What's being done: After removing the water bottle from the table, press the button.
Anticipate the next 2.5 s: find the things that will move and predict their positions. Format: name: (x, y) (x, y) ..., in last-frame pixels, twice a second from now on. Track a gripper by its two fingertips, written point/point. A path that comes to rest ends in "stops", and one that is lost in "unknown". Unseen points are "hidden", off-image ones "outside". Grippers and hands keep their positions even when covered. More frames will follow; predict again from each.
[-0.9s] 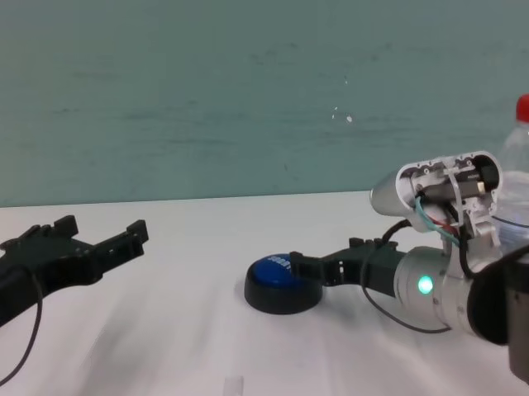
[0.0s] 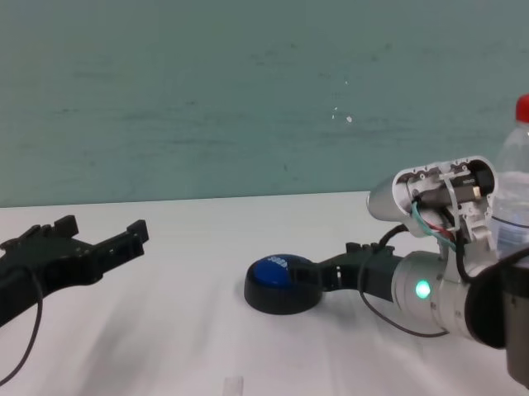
right gripper: (290, 274)/(293, 270) (287, 246)/(289, 242) (285, 225)/(288, 221) (290, 228)/(293, 223) (295, 231)/(299, 225) (298, 233)/(302, 227)

